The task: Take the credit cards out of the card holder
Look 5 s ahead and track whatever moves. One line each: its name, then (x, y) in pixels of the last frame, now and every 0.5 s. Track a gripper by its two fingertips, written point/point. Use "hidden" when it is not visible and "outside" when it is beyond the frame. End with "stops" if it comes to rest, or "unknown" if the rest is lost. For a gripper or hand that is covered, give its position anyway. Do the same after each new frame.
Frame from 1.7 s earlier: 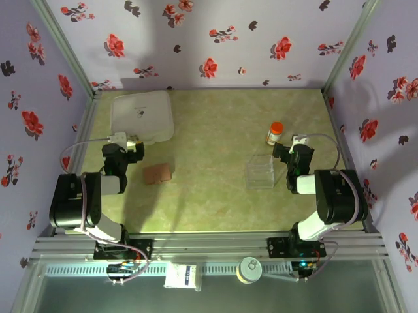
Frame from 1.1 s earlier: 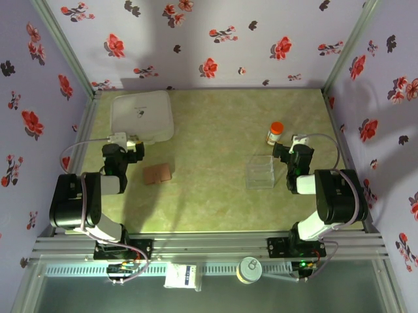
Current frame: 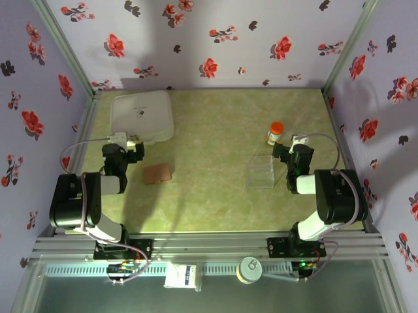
clear plastic box: (260, 172) (260, 172) (260, 172) (260, 172) (260, 172) (260, 171) (260, 170) (259, 168) (240, 157) (223, 146) (219, 143)
robot's left gripper: (116, 144)/(138, 143) (113, 142)/(136, 140) (106, 138)/(130, 132) (107, 144)/(131, 134) (110, 150)/(134, 144) (109, 150)/(134, 144) (109, 151)/(133, 144) (108, 152)/(133, 146) (108, 153)/(132, 146) stops
robot's right gripper: (281, 143)/(303, 147) (282, 136)/(304, 140) (276, 136)/(296, 139) (274, 155)/(286, 158) (272, 165)/(278, 167) (271, 170)/(276, 171) (271, 169)/(275, 170) (271, 168)/(272, 168) (252, 155)/(253, 155) (230, 141)/(231, 141) (229, 140)/(232, 140)

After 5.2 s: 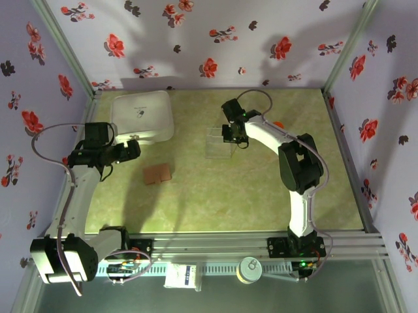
brown card holder: (157, 173) (157, 173) (157, 173) (158, 175) (160, 177) (161, 178) (163, 178) (165, 179) (170, 178) (182, 176) (195, 183)
robot's left gripper: (110, 155)/(134, 149) (127, 159)/(149, 150) (148, 162)/(168, 157) (152, 167)/(172, 163) (155, 176)/(177, 175) (153, 167)/(176, 170) (153, 172)/(174, 174) (156, 178)/(178, 180) (158, 178)/(176, 180) (172, 174)/(190, 177) (189, 181)/(207, 183)
robot's right gripper: (229, 139)/(232, 139) (229, 136)/(235, 137) (233, 144)/(240, 144) (237, 147)/(245, 147) (238, 146)/(246, 147) (239, 149)/(248, 150) (240, 150)/(249, 150) (239, 150)/(250, 150) (239, 150)/(250, 150) (241, 152)/(252, 152) (247, 155)/(258, 155)

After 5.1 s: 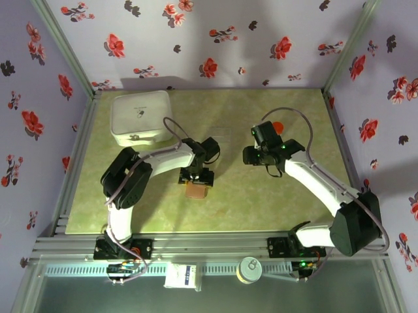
robot's left gripper: (188, 184)/(207, 185) (191, 185)/(210, 185) (191, 183)/(211, 182) (172, 183)/(190, 178) (164, 189)/(180, 183) (164, 187)/(180, 181) (165, 188)/(180, 182) (167, 188)/(183, 182) (171, 184)/(185, 177) (171, 185)/(186, 177) (174, 184)/(189, 176)
robot's right gripper: (248, 156)/(259, 156) (248, 158)/(259, 157) (243, 163)/(253, 164) (216, 173)/(225, 173) (199, 181)/(207, 181) (199, 184)/(206, 184) (199, 185)/(205, 185) (201, 186)/(204, 186) (204, 183)/(209, 183) (211, 187)/(216, 187) (212, 186)/(216, 187)

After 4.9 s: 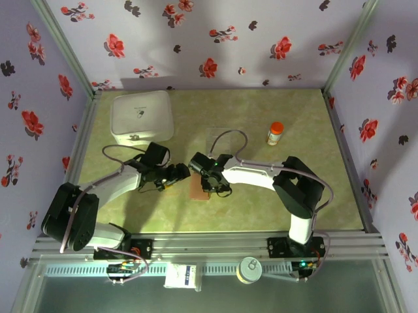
brown card holder: (201, 186) (200, 186) (202, 186) (206, 183) (210, 181) (211, 179) (212, 179) (218, 180) (222, 181) (221, 181) (215, 181)
robot's left gripper: (174, 184)/(188, 176) (175, 185)/(189, 177) (176, 181)/(191, 173) (177, 181)/(191, 174) (176, 178)/(191, 171) (176, 176)/(191, 168) (177, 176)/(191, 168) (181, 176)/(191, 170) (193, 177)/(199, 174) (200, 177)/(204, 176) (198, 180)/(199, 180)
robot's right gripper: (212, 187)/(216, 187) (211, 187)/(214, 187) (213, 186)/(215, 186) (219, 183)/(220, 183) (222, 181)/(223, 181) (221, 175)/(223, 175) (216, 173)/(218, 173) (224, 173)/(225, 172) (246, 180)/(247, 180) (242, 179)/(243, 179) (236, 179)/(237, 179)

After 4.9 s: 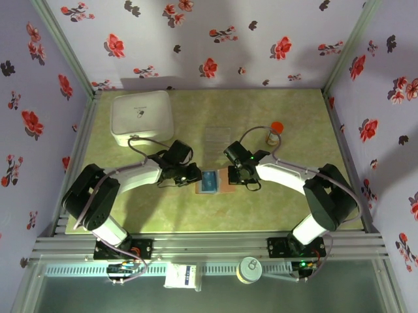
robot's left gripper: (199, 180)/(201, 179) (194, 185)/(195, 184) (193, 185)/(194, 185) (193, 185)/(194, 185) (192, 185)/(193, 184) (194, 186)/(195, 185) (194, 187)/(195, 187) (194, 187)/(195, 187) (194, 187)/(195, 187) (192, 184)/(194, 184) (198, 174)/(200, 174)
robot's right gripper: (237, 179)/(238, 179) (236, 182)/(237, 182) (235, 183)/(237, 183) (235, 182)/(241, 182) (233, 176)/(242, 176) (209, 180)/(219, 179) (216, 182)/(236, 179) (223, 181)/(242, 180) (222, 185)/(241, 184) (222, 185)/(240, 185) (220, 180)/(237, 180)

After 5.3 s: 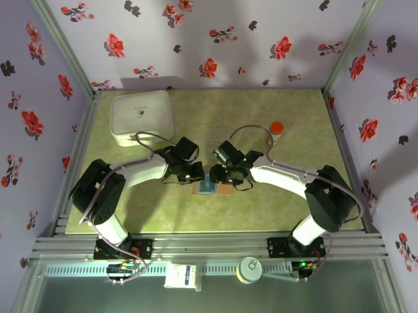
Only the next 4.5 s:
robot's right gripper: (214, 178)/(227, 179) (208, 179)/(214, 180) (209, 181)/(214, 182) (211, 181)/(216, 182) (212, 180)/(217, 181) (211, 180)/(215, 181) (213, 181)/(217, 182) (215, 179)/(220, 180) (218, 179)/(224, 180) (219, 180)/(225, 182)

